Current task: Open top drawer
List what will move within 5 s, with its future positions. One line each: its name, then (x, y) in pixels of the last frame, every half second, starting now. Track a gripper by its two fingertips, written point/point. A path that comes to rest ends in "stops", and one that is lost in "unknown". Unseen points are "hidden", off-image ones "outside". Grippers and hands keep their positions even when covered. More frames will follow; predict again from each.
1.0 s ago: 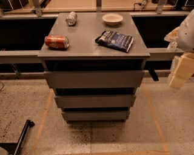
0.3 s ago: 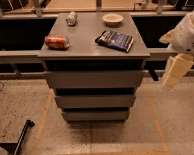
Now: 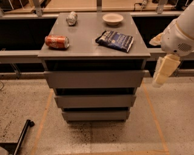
gray drawer: (94, 77) (94, 77) (94, 77) (94, 77) (94, 77) (94, 77) (94, 77) (94, 78) (94, 80) (94, 88) (94, 91)
robot gripper with yellow fingers: (156, 86)/(150, 42) (146, 83)/(143, 45) (142, 86)/(141, 48) (129, 88)/(129, 54) (116, 91)/(116, 61) (108, 91)/(108, 63) (102, 92)/(104, 65) (97, 94)/(100, 68) (95, 97)/(100, 71) (98, 97)/(99, 86) (103, 94)/(103, 88)

